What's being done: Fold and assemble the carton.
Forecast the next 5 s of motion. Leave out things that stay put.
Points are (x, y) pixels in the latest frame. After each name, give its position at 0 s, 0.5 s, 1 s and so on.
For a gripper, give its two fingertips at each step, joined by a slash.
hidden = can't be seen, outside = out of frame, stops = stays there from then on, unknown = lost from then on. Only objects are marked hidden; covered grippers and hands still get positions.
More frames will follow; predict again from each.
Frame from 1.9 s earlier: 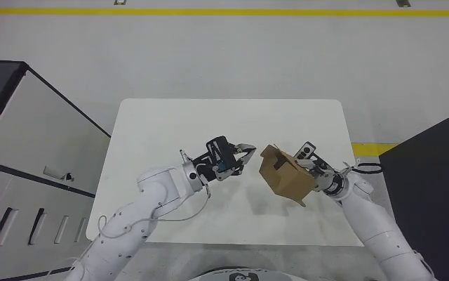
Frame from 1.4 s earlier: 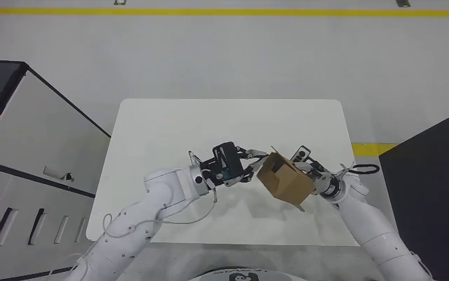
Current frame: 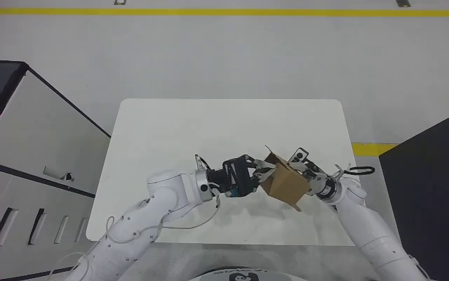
robot's left gripper: (277, 165)/(277, 165) (273, 160)/(274, 161) (273, 164)/(273, 164) (277, 170)/(277, 170) (280, 175)/(280, 176) (279, 172)/(279, 172) (284, 179)/(284, 179) (281, 175)/(281, 175) (282, 176)/(282, 177) (275, 170)/(275, 171) (267, 157)/(267, 158)

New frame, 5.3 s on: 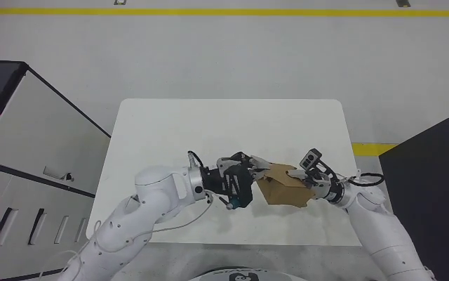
brown cardboard carton: (286, 185) (290, 181) (292, 180) (290, 182) (291, 184) (292, 186) (292, 187) (291, 185) (291, 181) (291, 178) (288, 173)
robot's left gripper: (272, 163)/(272, 163) (276, 170)/(276, 171) (280, 179)/(280, 180) (276, 181)/(276, 181) (278, 183)/(277, 183) (282, 188)/(282, 188) (282, 188)/(282, 188) (280, 179)/(280, 179) (274, 169)/(274, 170) (269, 150)/(272, 173) (221, 125)/(236, 178)
robot's right gripper: (284, 175)/(284, 176) (294, 169)/(294, 169) (293, 171)/(292, 171) (290, 173)/(289, 174) (289, 176)/(289, 176) (288, 177)/(288, 177) (287, 178)/(287, 178) (288, 176)/(288, 176) (294, 172)/(294, 172) (296, 170)/(296, 171) (284, 173)/(284, 173)

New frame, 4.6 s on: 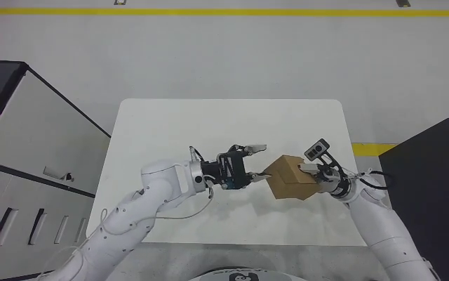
brown cardboard carton: (291, 178) (288, 172) (284, 161) (273, 144) (263, 148) (249, 155) (244, 158) (241, 160) (241, 162) stops
robot's left gripper: (263, 141)/(270, 177) (219, 124)/(233, 178) (210, 127)/(224, 178) (195, 127)/(208, 174) (189, 128)/(202, 173) (190, 132)/(201, 178) (182, 136)/(191, 180) (174, 136)/(181, 180) stops
robot's right gripper: (296, 170)/(295, 170) (284, 173)/(284, 173) (278, 164)/(278, 164) (263, 159)/(263, 159) (252, 167)/(252, 167) (244, 172)/(244, 172) (238, 177)/(238, 177) (236, 176)/(236, 176) (239, 178)/(239, 177) (239, 185)/(238, 174) (239, 195)/(240, 156)

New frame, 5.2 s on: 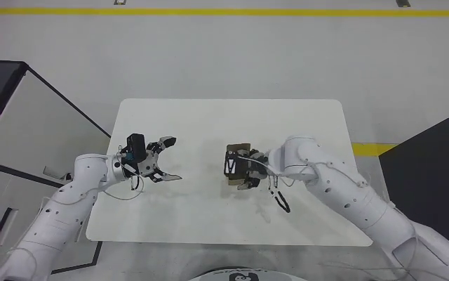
robot's left gripper: (174, 136)/(181, 180) (174, 136)/(181, 180) (174, 136)/(181, 180) (174, 136)/(181, 180) (174, 136)/(181, 180) (180, 144)/(185, 173) (213, 170)/(213, 170) (214, 167)/(214, 167) (225, 160)/(225, 160) (231, 163)/(231, 163) (235, 166)/(235, 166)
robot's right gripper: (239, 192)/(243, 151) (254, 181)/(264, 144) (254, 180)/(262, 151) (263, 170)/(262, 157) (271, 155)/(261, 165) (264, 157)/(259, 164) (258, 165)/(258, 165) (258, 165)/(258, 165) (257, 163)/(257, 163) (253, 163)/(253, 163) (248, 164)/(248, 164)

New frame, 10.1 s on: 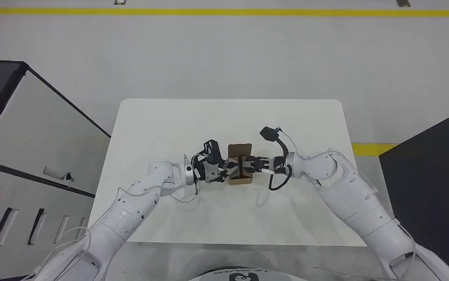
robot's left gripper: (239, 166)/(239, 166) (230, 147)/(239, 181) (223, 149)/(237, 189) (219, 154)/(235, 192) (213, 158)/(234, 192) (212, 152)/(234, 183) (207, 144)/(231, 173) (204, 140)/(229, 168) (208, 150)/(227, 181) (222, 161)/(231, 181) (233, 171)/(233, 172)
robot's right gripper: (243, 165)/(243, 165) (252, 158)/(258, 161) (271, 143)/(267, 152) (270, 136)/(264, 146) (260, 129)/(253, 139) (257, 131)/(248, 143) (259, 134)/(250, 148) (263, 137)/(254, 151) (268, 136)/(258, 149) stops

